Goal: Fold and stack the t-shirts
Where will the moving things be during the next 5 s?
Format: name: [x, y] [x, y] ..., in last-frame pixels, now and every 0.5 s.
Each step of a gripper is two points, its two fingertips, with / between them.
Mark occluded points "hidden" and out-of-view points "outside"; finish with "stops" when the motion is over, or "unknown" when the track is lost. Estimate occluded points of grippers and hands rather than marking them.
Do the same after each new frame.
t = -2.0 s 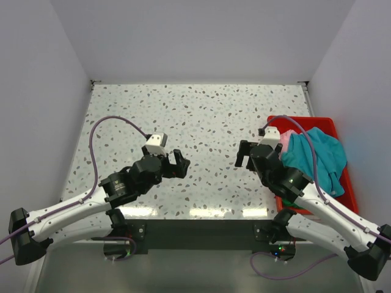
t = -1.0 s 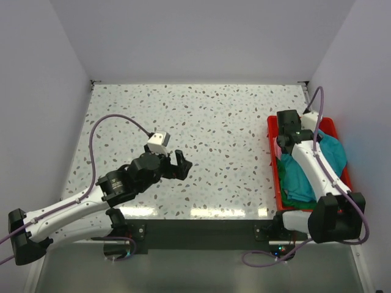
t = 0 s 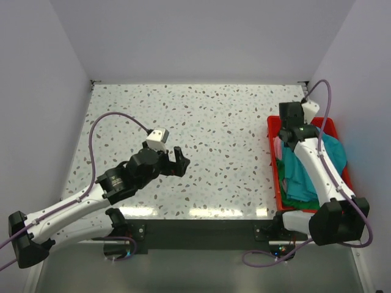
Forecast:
teal t-shirt: [312, 163] [269, 154] [226, 146] [188, 138] [188, 138] [188, 138] [188, 138] [188, 138] [187, 137] [185, 123] [186, 122]
robot's left gripper: [168, 155]/[189, 160] [158, 134]/[180, 133] [140, 125]/[162, 119] [139, 134]/[157, 127] [153, 142]/[166, 138] [157, 138]/[170, 135] [161, 135]/[169, 132] [164, 132]/[164, 132] [157, 119]/[157, 119] [124, 91]/[124, 91] [89, 76]/[89, 76]
robot's right gripper: [289, 136]/[289, 136] [202, 99]/[202, 99] [189, 92]/[189, 92] [212, 119]/[225, 120] [198, 135]/[209, 135] [207, 132]/[218, 133] [207, 131]/[218, 131] [207, 132]/[217, 132] [223, 129]/[223, 129] [253, 96]/[253, 96] [286, 65]/[286, 65]

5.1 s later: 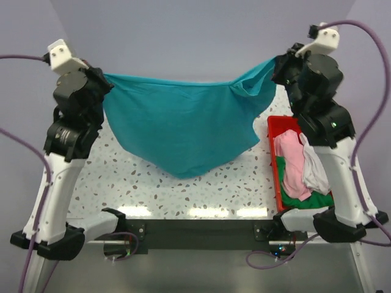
teal t-shirt: [187, 122] [182, 95] [179, 81] [180, 119] [181, 140] stops
robot's left gripper: [99, 69]/[99, 68] [112, 31]/[112, 30] [94, 56]/[94, 56] [123, 159]/[123, 159] [112, 172]/[119, 163] [113, 182]/[119, 173] [115, 186]/[119, 178] [122, 186]/[125, 182] [120, 188]/[124, 182] [124, 193]/[128, 186] [124, 194]/[126, 190]
robot's right gripper: [276, 56]/[276, 56] [238, 31]/[238, 31] [254, 48]/[254, 48] [240, 158]/[240, 158] [236, 163]/[248, 166] [242, 165]/[252, 169] [241, 167]/[250, 170] stops

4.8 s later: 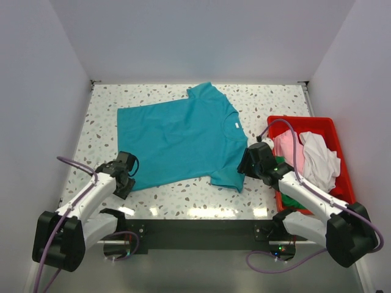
teal t-shirt: [181, 140] [181, 140] [179, 139] [179, 139] [179, 139] [181, 140] [180, 138] [180, 135] [180, 132] stops
robot's left gripper: [126, 195]/[129, 189] [121, 190]/[121, 190] [116, 183]/[116, 183] [117, 181]/[117, 181] [116, 180]/[116, 180] [116, 178]/[116, 178] [117, 170]/[117, 170] [120, 160]/[120, 160] [117, 155]/[117, 155] [117, 151]/[117, 151] [115, 148]/[115, 148]
robot's right gripper: [238, 168]/[247, 171] [238, 169]/[248, 172] [230, 178]/[240, 180] [225, 189]/[234, 190] [226, 191]/[233, 192] [236, 184]/[236, 184] [233, 172]/[233, 172] [229, 144]/[229, 144] [225, 132]/[225, 132] [225, 124]/[225, 124] [225, 120]/[225, 120]

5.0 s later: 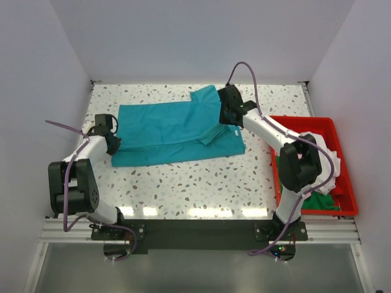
robot's left gripper: [115, 149]/[115, 149] [117, 143]/[118, 143] [110, 147]/[117, 135] [126, 157]/[132, 150] [126, 157]/[132, 150] [126, 154]/[132, 147] stops
robot's right gripper: [225, 120]/[225, 120] [224, 120]/[224, 120] [220, 122]/[229, 124] [210, 140]/[212, 140] [200, 127]/[202, 127] [193, 122]/[198, 121] [214, 128]/[216, 128] [215, 138]/[216, 138] [212, 133]/[213, 133] [205, 130]/[209, 130] [197, 126]/[208, 125]

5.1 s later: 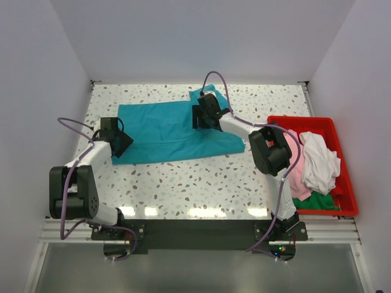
teal t-shirt: [180, 129] [180, 129] [181, 131] [180, 145] [179, 146] [179, 146] [179, 146] [179, 146] [178, 146] [177, 142] [177, 136]
robot's left gripper: [124, 150]/[130, 143] [128, 145]/[134, 137] [128, 154]/[132, 147] [124, 170]/[130, 159] [110, 119]/[121, 108] [112, 115]/[122, 110] [117, 116]/[125, 113] [120, 118]/[124, 116] [122, 116]/[122, 116] [122, 109]/[122, 109] [119, 106]/[120, 106]
robot's right gripper: [195, 125]/[207, 124] [216, 126]/[227, 127] [223, 146]/[230, 147] [231, 163]/[241, 165] [212, 100]/[226, 101] [216, 103]/[227, 103] [212, 104]/[223, 104] [212, 104]/[219, 105] [215, 104]/[215, 104] [216, 95]/[216, 95] [221, 93]/[221, 93]

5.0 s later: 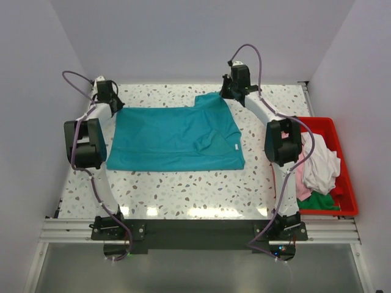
teal t-shirt: [177, 136] [175, 140] [174, 147] [174, 150] stops
robot's left gripper: [119, 106]/[119, 106] [113, 111]/[113, 111] [108, 124]/[108, 124] [109, 144]/[112, 141] [108, 141]/[118, 132] [142, 138]/[152, 133] [160, 133]/[170, 129] [185, 128]/[194, 126] [198, 131]/[206, 132] [195, 143]/[200, 144] [195, 146]/[197, 147]
robot's right gripper: [221, 93]/[221, 93] [224, 110]/[224, 110] [222, 125]/[222, 125] [225, 143]/[226, 143] [215, 133]/[223, 133] [204, 127]/[212, 127] [205, 144]/[211, 143] [202, 153]/[208, 152] [206, 148]/[213, 147] [214, 149]/[220, 149] [215, 150]/[221, 151]

